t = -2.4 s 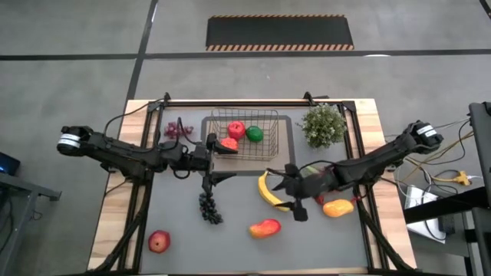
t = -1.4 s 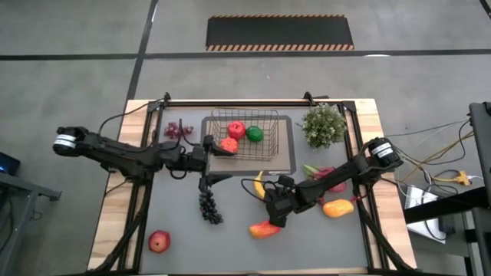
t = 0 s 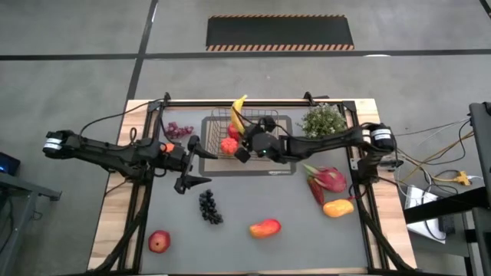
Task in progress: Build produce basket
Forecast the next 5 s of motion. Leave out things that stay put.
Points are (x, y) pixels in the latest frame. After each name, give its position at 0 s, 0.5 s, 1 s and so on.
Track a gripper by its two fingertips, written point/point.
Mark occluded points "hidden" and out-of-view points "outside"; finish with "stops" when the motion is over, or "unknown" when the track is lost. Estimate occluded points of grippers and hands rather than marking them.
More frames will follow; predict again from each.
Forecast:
yellow banana: (238, 117) (238, 125) (236, 141) (234, 150) stops
robot's left gripper: (218, 159)/(212, 179) (217, 158)/(211, 178) (218, 159)/(212, 178) (225, 167)/(218, 186) (226, 162)/(221, 180) (226, 158)/(223, 176) (226, 154)/(225, 170) (225, 151)/(227, 164) (219, 146)/(224, 157) (194, 140)/(205, 146) (175, 143)/(190, 146)
robot's right gripper: (240, 131)/(243, 127) (239, 133)/(244, 128) (239, 134)/(245, 124) (247, 164)/(246, 154) (257, 160)/(257, 152) (260, 162)/(259, 157) stops

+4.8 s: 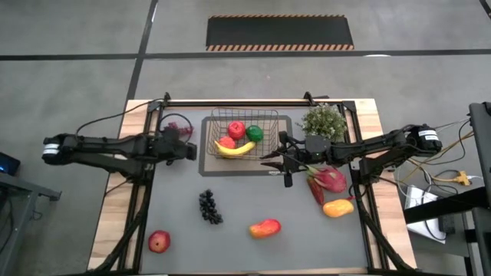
orange: hidden (172, 152) (172, 152) (172, 152) (172, 152) (172, 151) hidden hidden hidden (233, 154) (241, 165)
robot's left gripper: (180, 142)/(195, 145) (172, 145)/(187, 148) (166, 145)/(182, 149) (162, 146)/(178, 150) (164, 147)/(179, 151) (164, 148)/(179, 152) (165, 148)/(179, 152) (171, 139)/(185, 143) (203, 126)/(214, 133) (231, 155)/(237, 166) (241, 169)/(245, 180)

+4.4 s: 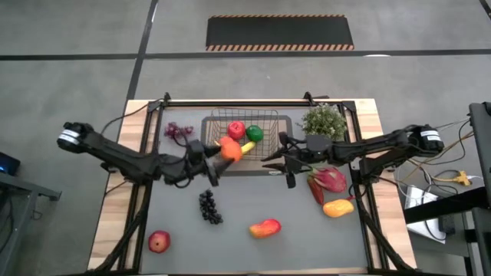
orange: (232, 152) (239, 163) (246, 170) (246, 163) (248, 165) (247, 163) (246, 161) (247, 161) (248, 160) (254, 148) (262, 137)
robot's left gripper: (227, 148)/(234, 159) (240, 168)/(244, 180) (242, 166)/(246, 176) (242, 159)/(247, 169) (243, 160)/(248, 170) (242, 158)/(247, 168) (242, 158)/(247, 169) (243, 158)/(248, 169) (243, 158)/(249, 167) (242, 155)/(250, 166) (232, 145)/(237, 164)
robot's right gripper: (262, 164)/(262, 161) (267, 164)/(266, 161) (267, 170)/(266, 160) (268, 177)/(265, 160) (263, 176)/(261, 158) (247, 170)/(246, 154) (247, 168)/(246, 157) (248, 168)/(247, 157) (249, 168)/(248, 157) (251, 165)/(250, 154) (260, 137)/(265, 130)

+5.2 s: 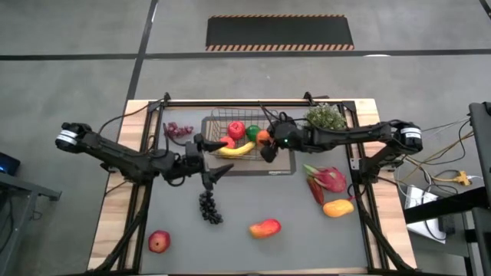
orange: (265, 139) (259, 149) stops
dark red apple: (159, 242) (159, 242) (159, 242) (159, 242) (159, 242) hidden hidden hidden hidden hidden (215, 171)
robot's left gripper: (228, 144)/(233, 163) (228, 144)/(233, 163) (231, 166)/(233, 185) (225, 202)/(229, 220) (172, 232)/(182, 250) (153, 236)/(164, 253) (152, 230)/(164, 246) (152, 229)/(163, 244) (158, 237)/(168, 250) (182, 223)/(191, 239) (212, 162)/(217, 177)
robot's right gripper: (260, 139)/(266, 132) (259, 141)/(267, 131) (263, 167)/(263, 156) (275, 200)/(271, 188) (275, 200)/(271, 187) (273, 198)/(269, 185) (272, 198)/(268, 185) (272, 198)/(269, 185) (274, 198)/(270, 186) (280, 201)/(275, 189) (283, 201)/(278, 189)

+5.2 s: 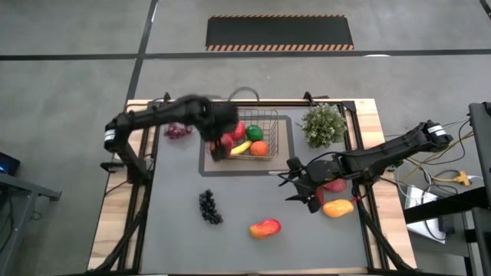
dark red apple: (221, 143) (225, 122) stops
robot's left gripper: (218, 137)/(223, 150) (221, 115)/(228, 126) (220, 115)/(227, 127) (219, 114)/(226, 128) (221, 114)/(228, 127) (222, 116)/(230, 130) (223, 117)/(229, 131) (224, 114)/(232, 127) (225, 115)/(231, 129) stops

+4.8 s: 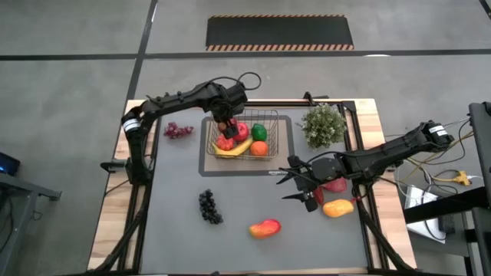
dark red apple: (227, 123) (228, 126) (229, 129) (235, 142) (238, 146) stops
robot's left gripper: (224, 117)/(230, 131) (225, 118)/(230, 132) (227, 123)/(232, 137) (226, 123)/(233, 138) (231, 122)/(238, 138) (265, 149)/(264, 171) (259, 162)/(257, 183) stops
robot's right gripper: (282, 198)/(277, 185) (282, 198)/(277, 185) (282, 198)/(278, 186) (283, 198)/(278, 186) (283, 198)/(278, 186) (282, 199)/(277, 186) (281, 199)/(277, 186) (279, 193)/(276, 181) (278, 192)/(276, 179) (278, 191)/(276, 175) (279, 190)/(278, 174)

